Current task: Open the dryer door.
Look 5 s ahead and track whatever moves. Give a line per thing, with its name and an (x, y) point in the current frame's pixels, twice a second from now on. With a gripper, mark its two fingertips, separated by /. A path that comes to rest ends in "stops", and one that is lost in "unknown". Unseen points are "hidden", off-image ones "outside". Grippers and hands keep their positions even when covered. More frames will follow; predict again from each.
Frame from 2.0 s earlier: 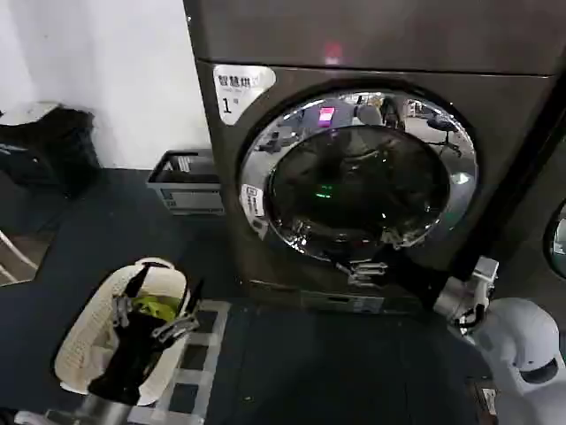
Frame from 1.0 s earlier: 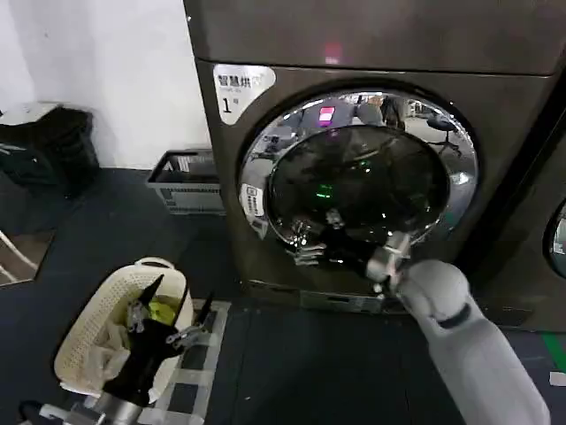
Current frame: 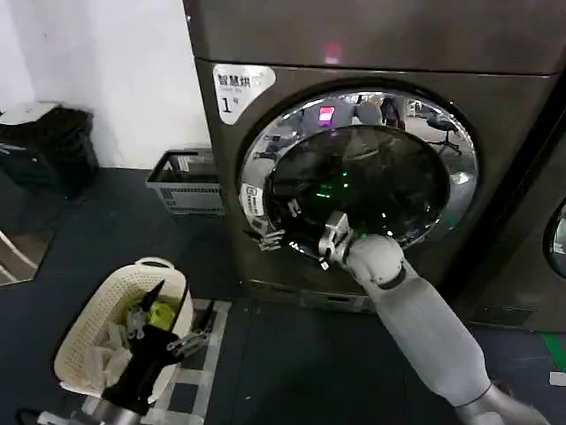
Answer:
round chrome-rimmed dryer door: (358, 175) (358, 181) (358, 187) (360, 200) (363, 218) (370, 237) (380, 245) (380, 245) (409, 270) (452, 288) (485, 288)
left gripper: (164, 280)/(214, 299) (158, 273)/(206, 290) (151, 266)/(198, 282) (162, 255)/(204, 268) (182, 237)/(217, 251) (211, 218)/(242, 237) (258, 223)/(287, 250) (296, 243)/(319, 278) (341, 261)/(363, 304) (376, 276)/(398, 326) (411, 281)/(437, 333)
right gripper: (242, 231)/(268, 197) (242, 252)/(263, 210) (241, 273)/(258, 223) (252, 310)/(264, 248) (273, 355)/(277, 280) (305, 394)/(301, 310) (343, 381)/(342, 302) (402, 344)/(409, 282) (524, 274)/(539, 229) outside outside

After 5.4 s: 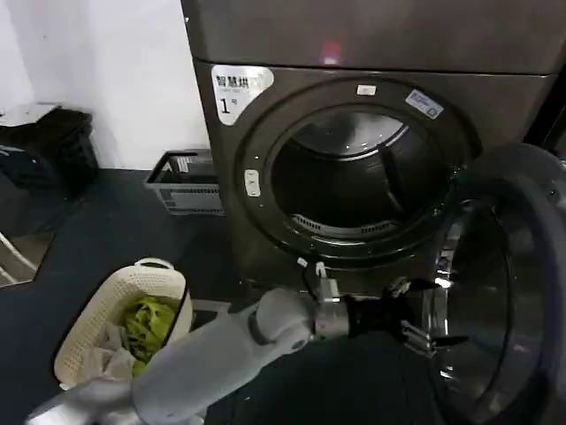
round chrome-rimmed dryer door: (511, 289) (537, 290) (555, 292) stops
left gripper: (440, 284)/(469, 338) (466, 274)/(500, 328) (491, 268)/(526, 321) (484, 262)/(516, 316) (451, 251)/(483, 307) (419, 257)/(447, 313) (371, 262)/(396, 316) (311, 271)/(332, 319) (249, 281)/(265, 323) (192, 292)/(200, 335) (149, 299)/(151, 344)

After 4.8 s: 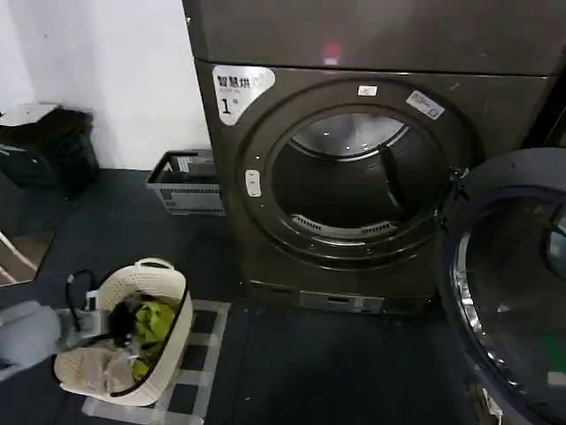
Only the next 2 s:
left gripper: (157, 298)/(161, 344) (137, 299)/(136, 345) (121, 301)/(117, 346) (121, 305)/(115, 350) (118, 305)/(110, 350)

